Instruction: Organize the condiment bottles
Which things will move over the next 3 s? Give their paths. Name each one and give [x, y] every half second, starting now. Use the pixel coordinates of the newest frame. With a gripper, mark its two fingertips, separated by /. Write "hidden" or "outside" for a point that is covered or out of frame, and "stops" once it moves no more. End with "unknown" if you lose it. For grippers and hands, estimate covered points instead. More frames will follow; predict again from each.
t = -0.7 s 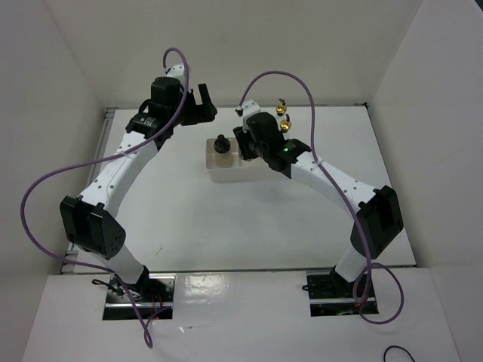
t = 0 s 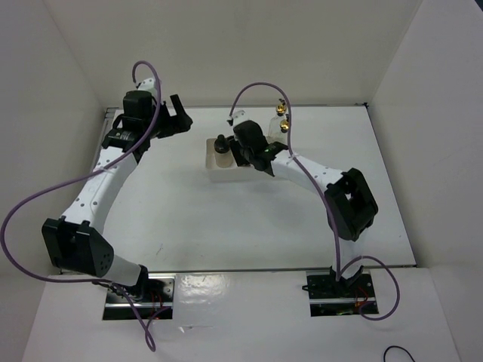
robot's left gripper: [167, 126]/[191, 120] [163, 135]/[187, 129] [162, 139]/[186, 133] [160, 140]/[184, 134] [160, 144]/[184, 138] [156, 148]/[180, 143] [153, 153]/[178, 149]
robot's right gripper: [238, 156]/[249, 150] [240, 155]/[251, 151] [242, 158]/[253, 155] [237, 159]/[259, 153] [234, 133]/[259, 128] [252, 119]/[281, 115] [283, 158]/[310, 158]

